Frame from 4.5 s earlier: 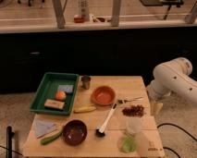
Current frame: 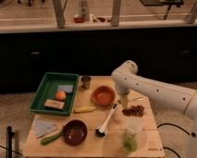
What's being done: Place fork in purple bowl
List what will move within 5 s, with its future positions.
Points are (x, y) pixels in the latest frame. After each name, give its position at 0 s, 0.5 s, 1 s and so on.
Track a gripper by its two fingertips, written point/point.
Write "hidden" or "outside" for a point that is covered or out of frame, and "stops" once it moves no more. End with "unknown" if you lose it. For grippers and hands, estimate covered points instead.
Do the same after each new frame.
metal fork: (130, 100) (130, 100) (130, 100) (130, 100) (130, 100) (129, 99) (129, 98) (128, 97) (127, 96) (125, 95) (124, 94)
robot's right gripper: (124, 108)/(117, 90) (127, 107)/(121, 89) (130, 106)/(125, 89) (130, 105)/(126, 89) (130, 106)/(126, 90) (128, 102)/(126, 95) (128, 98)/(128, 97) (128, 99)/(128, 98) (130, 95)/(130, 94) (130, 92)/(130, 91) (128, 92)/(128, 91)

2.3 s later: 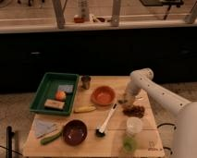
metal fork: (130, 100) (129, 98) (129, 97) (127, 96) (126, 95) (124, 95) (123, 94) (121, 95) (118, 97) (116, 99) (114, 101)
robot's right gripper: (128, 103)/(126, 93) (128, 99)/(128, 97) (128, 99)/(128, 98) (129, 97)/(129, 96) (130, 93)/(130, 92) (129, 92)/(129, 91) (125, 93)/(125, 92) (123, 93)/(122, 92) (119, 93)/(118, 92) (114, 95)/(113, 93) (110, 96)/(109, 95)

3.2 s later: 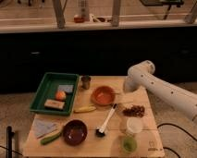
metal fork: (122, 93) (120, 96) (117, 98) (115, 100) (113, 102) (111, 104) (109, 106) (106, 108) (104, 110) (102, 112) (100, 114)
robot's right gripper: (125, 93)/(124, 92) (122, 93)/(121, 92) (118, 94)/(117, 93) (113, 95)/(112, 94) (109, 97)/(108, 96) (108, 100)/(105, 97) (107, 105)/(100, 95) (104, 107)/(95, 96) (105, 111)/(90, 94) (101, 114)/(87, 97) (95, 114)/(83, 100)

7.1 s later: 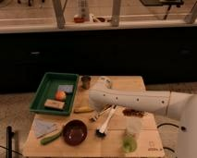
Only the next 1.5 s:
robot's right gripper: (98, 118)/(90, 109) (100, 119)/(92, 110) (102, 121)/(95, 112) (100, 117)/(98, 115)

